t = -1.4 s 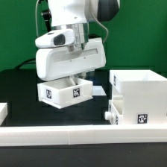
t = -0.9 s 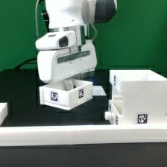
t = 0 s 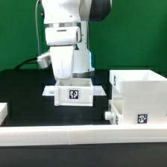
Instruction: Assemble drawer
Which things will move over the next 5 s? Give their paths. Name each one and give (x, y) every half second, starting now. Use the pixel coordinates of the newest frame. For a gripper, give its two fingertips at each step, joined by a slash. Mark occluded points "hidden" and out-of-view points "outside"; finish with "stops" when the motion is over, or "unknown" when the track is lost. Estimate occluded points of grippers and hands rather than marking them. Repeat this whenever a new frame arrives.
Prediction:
white drawer with knob: (73, 93) (79, 93) (86, 96) (89, 98) (92, 98) (95, 99) (98, 99) (100, 99) (100, 99) (104, 99) (109, 99)
gripper: (66, 91)/(66, 91) (71, 91)/(71, 90) (76, 93)/(76, 92) (79, 94)/(79, 94) (82, 95)/(81, 95) (84, 97)/(84, 96) (87, 96)/(87, 96) (88, 97)/(88, 96) (88, 97)/(88, 96) (97, 96)/(97, 96) (97, 97)/(97, 96)

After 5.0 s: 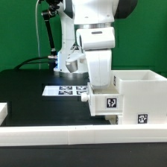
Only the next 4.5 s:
white drawer with knob: (109, 99) (109, 99) (109, 99) (109, 99) (111, 99) (113, 99) (118, 99) (122, 99) (128, 99) (135, 99)
gripper: (97, 97)/(97, 96) (99, 86)/(96, 78) (88, 79)/(85, 71) (81, 94)/(80, 84) (82, 109)/(81, 97) (92, 109)/(90, 97) (91, 110)/(89, 97) (96, 108)/(90, 98) (102, 110)/(96, 99) (110, 109)/(104, 97)

